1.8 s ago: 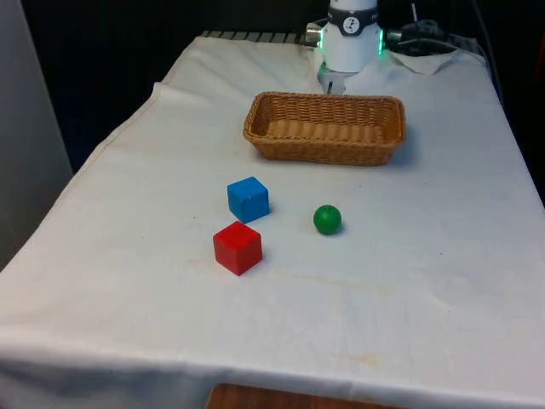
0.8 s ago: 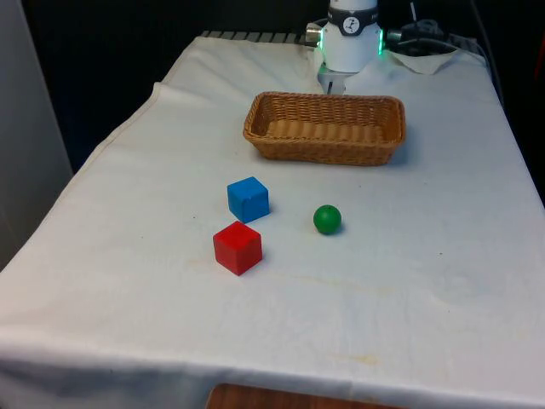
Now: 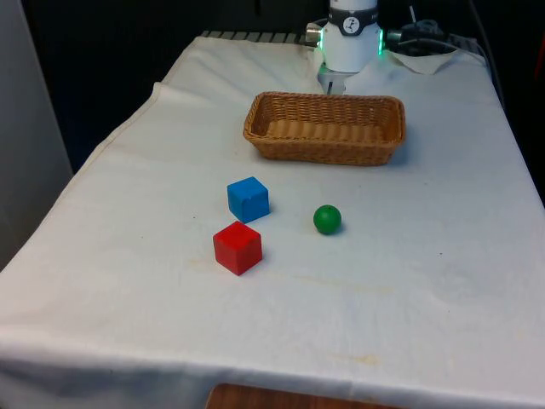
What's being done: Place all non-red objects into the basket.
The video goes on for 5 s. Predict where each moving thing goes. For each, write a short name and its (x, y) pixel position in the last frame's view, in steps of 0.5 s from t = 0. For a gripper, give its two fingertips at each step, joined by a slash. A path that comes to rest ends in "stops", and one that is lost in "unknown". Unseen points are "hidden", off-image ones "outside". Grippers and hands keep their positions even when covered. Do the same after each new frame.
black two-finger gripper: (257, 14)/(326, 13) (252, 26)/(318, 32) (251, 50)/(312, 60) (251, 76)/(307, 90) (251, 103)/(303, 119) (252, 130)/(300, 150) (249, 150)/(294, 172) (240, 168)/(283, 191) (227, 176)/(268, 201) (221, 179)/(261, 205) (224, 188)/(254, 208)

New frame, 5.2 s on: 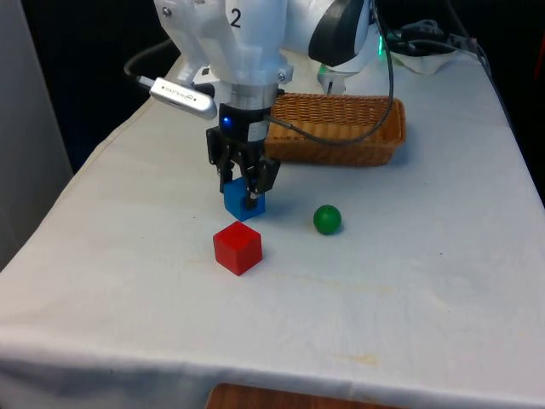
blue cube: (244, 198) (243, 191) (238, 157) (235, 122) (237, 86) (242, 57) (250, 37) (259, 31) (268, 39) (274, 54) (280, 66)
black two-finger gripper: (226, 192)/(250, 209) (224, 185)/(248, 202) (218, 152)/(244, 167) (215, 117)/(241, 131) (216, 82)/(244, 94) (220, 53)/(250, 64) (228, 35)/(259, 41) (238, 31)/(267, 34) (247, 39)/(278, 42) (253, 54)/(284, 57) (260, 66)/(291, 70)

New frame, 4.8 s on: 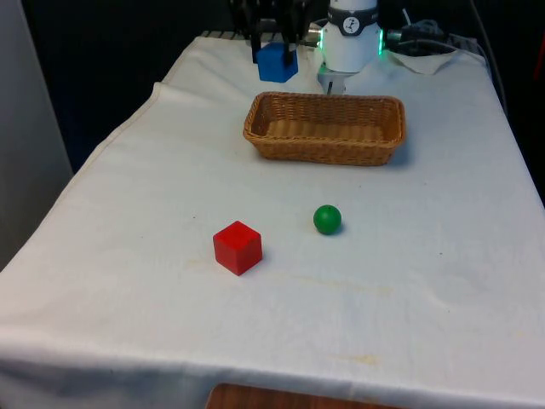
blue cube: (277, 62) (284, 72) (296, 90) (304, 108) (301, 126) stops
black two-finger gripper: (256, 63)/(288, 66) (265, 72)/(295, 76) (278, 89)/(308, 93) (287, 104)/(319, 109) (281, 109)/(325, 115) (276, 99)/(324, 106) (274, 85)/(325, 91) (282, 87)/(336, 93) (292, 95)/(349, 100) (296, 119)/(355, 123) (297, 141)/(358, 145)

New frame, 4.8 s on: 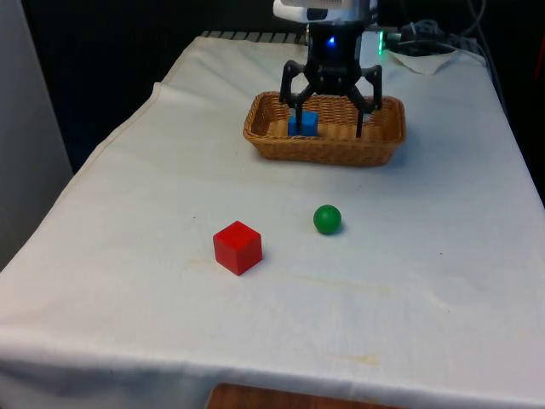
green ball: (327, 219) (327, 219) (327, 219) (327, 219) (327, 219) (327, 219) (327, 219) (328, 208) (328, 194) (330, 175) (334, 134)
black two-finger gripper: (298, 134)/(359, 137) (297, 153)/(358, 156) (295, 172)/(357, 175) (294, 191)/(357, 193) (293, 209)/(355, 210) (295, 217)/(356, 218) (298, 226)/(358, 227) (302, 218)/(355, 219) (307, 207)/(350, 207) (313, 190)/(347, 189) (318, 150)/(352, 147)

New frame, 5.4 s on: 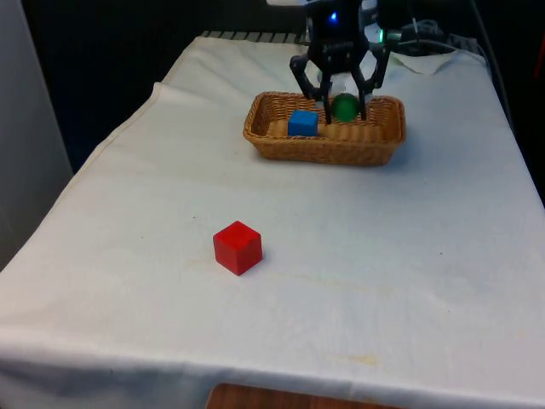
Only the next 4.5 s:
green ball: (345, 107) (364, 87) (362, 74) (366, 77) (370, 80) (376, 92) (369, 106) (366, 124) (366, 132) (365, 133)
black two-finger gripper: (329, 124)/(364, 120) (349, 103)/(383, 99) (347, 90)/(381, 85) (351, 92)/(383, 88) (355, 94)/(386, 91) (361, 105)/(391, 103) (355, 118)/(383, 117) (345, 125)/(383, 125) (339, 121)/(388, 121) (337, 117)/(391, 115)

